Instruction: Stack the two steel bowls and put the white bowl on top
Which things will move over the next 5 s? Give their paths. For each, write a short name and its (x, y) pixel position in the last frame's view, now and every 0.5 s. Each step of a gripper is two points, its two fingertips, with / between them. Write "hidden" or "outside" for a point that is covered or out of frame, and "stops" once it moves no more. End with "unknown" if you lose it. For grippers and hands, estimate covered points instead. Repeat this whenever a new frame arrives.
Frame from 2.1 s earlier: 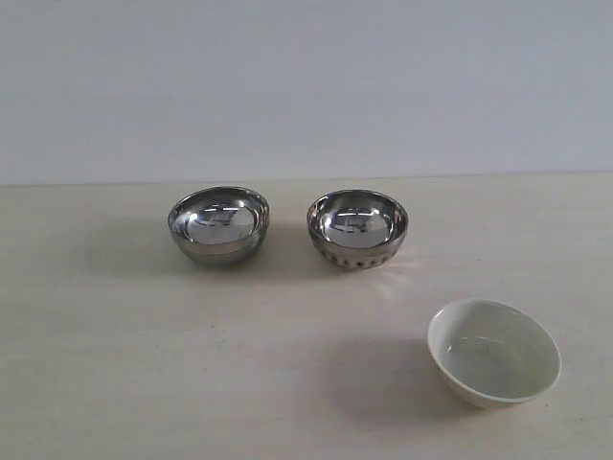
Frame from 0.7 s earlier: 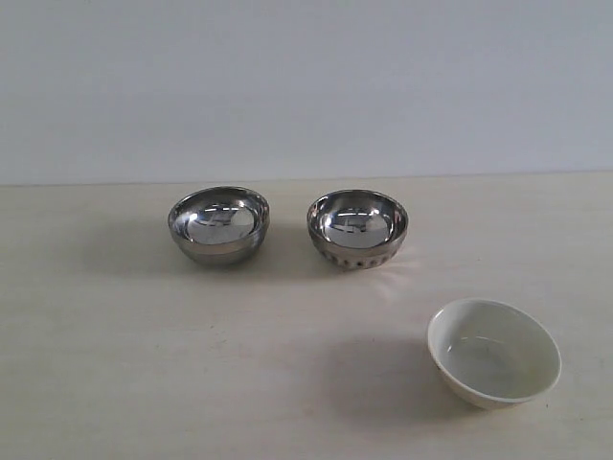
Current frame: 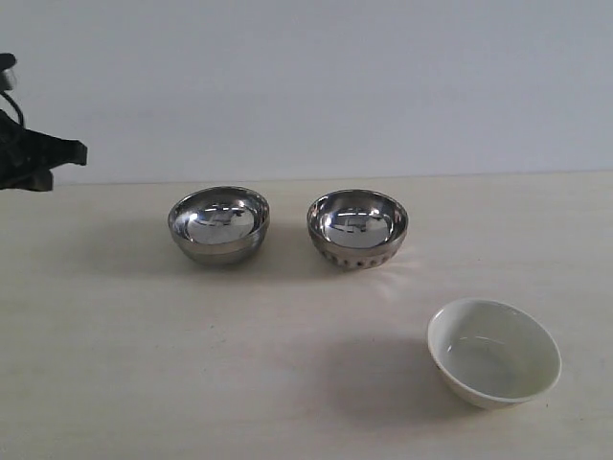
smooth steel bowl: (219, 226) (219, 226) (219, 226) (219, 227) (218, 216) (213, 209) (259, 256) (307, 308) (308, 330) (311, 342) (307, 344)
robot's left gripper: (44, 190)/(48, 190) (110, 200)/(166, 187) (147, 227)/(201, 224) (168, 229)/(215, 221) (194, 221)/(200, 220) (170, 173)/(178, 172) (244, 241)/(252, 242) (275, 284)/(282, 285) (271, 298)/(279, 300) (273, 319)/(280, 321) (263, 317)/(287, 323)

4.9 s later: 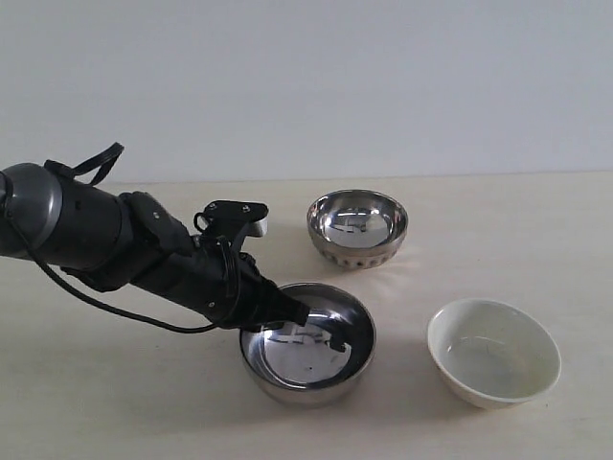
dimpled steel bowl: (357, 229) (357, 229) (357, 229) (356, 232) (354, 235) (358, 174) (326, 193) (304, 269) (301, 306) (301, 317) (302, 326)
robot's left gripper: (271, 318)/(280, 320) (261, 264)/(311, 275) (301, 188)/(349, 192) (295, 216)/(337, 216) (314, 228)/(317, 228) (319, 160)/(322, 160) (288, 164)/(291, 164) (255, 268)/(258, 268) (265, 289)/(268, 290) (265, 292)/(268, 293) (253, 288)/(282, 294)

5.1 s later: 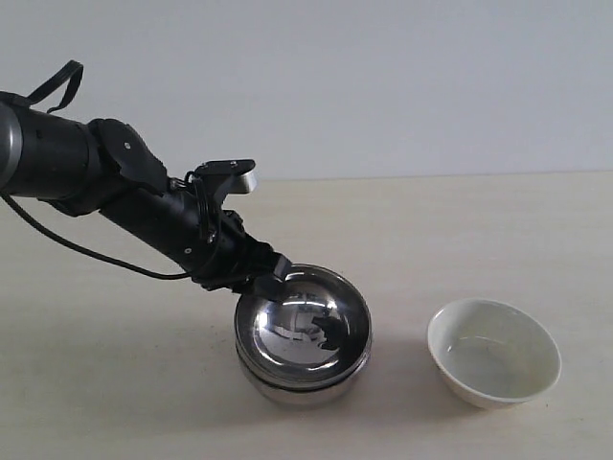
robot's left gripper: (252, 288)/(283, 294) (249, 242)/(278, 248) (275, 257)/(278, 258) (275, 261)/(278, 261) (237, 122)/(241, 123) (106, 91)/(110, 93) outside outside outside outside outside

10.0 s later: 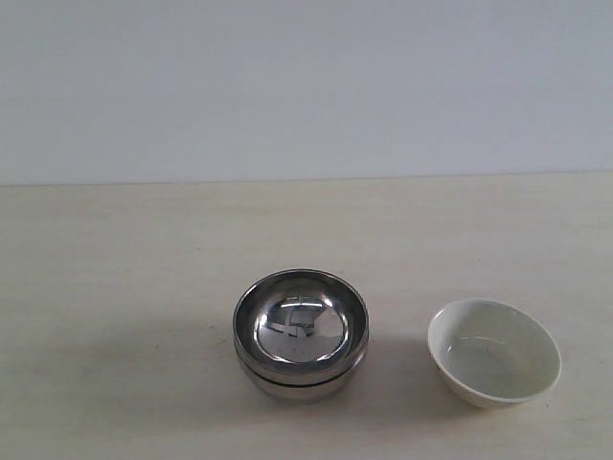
robot's right gripper: outside outside outside outside outside outside outside (583, 266)/(583, 266) (543, 358)/(556, 356) (512, 356)/(574, 352) (518, 370)/(551, 370)

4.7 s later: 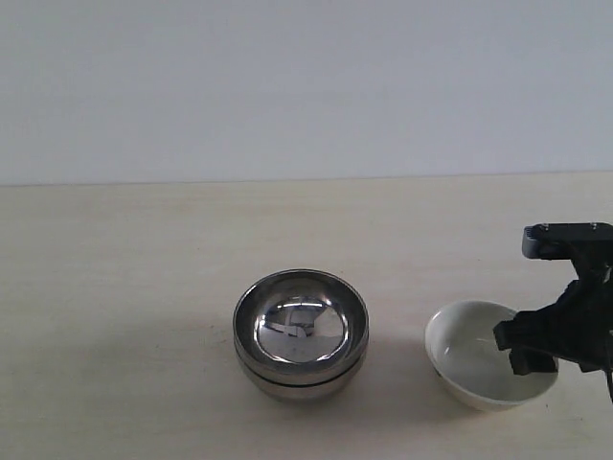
white bowl: (491, 356) (498, 356) (492, 312) (476, 270) (339, 261) (318, 285) (298, 308) (300, 315) (300, 317) (309, 324) (313, 324)
robot's right gripper: (511, 367)/(570, 365) (528, 365)/(537, 365) (534, 327)/(534, 327) (516, 269)/(516, 269) (346, 259)/(347, 259) (334, 288)/(334, 288) (335, 295)/(336, 294) (338, 302)/(338, 302) (336, 300)/(340, 300) (320, 296)/(353, 294) (312, 263)/(346, 261)

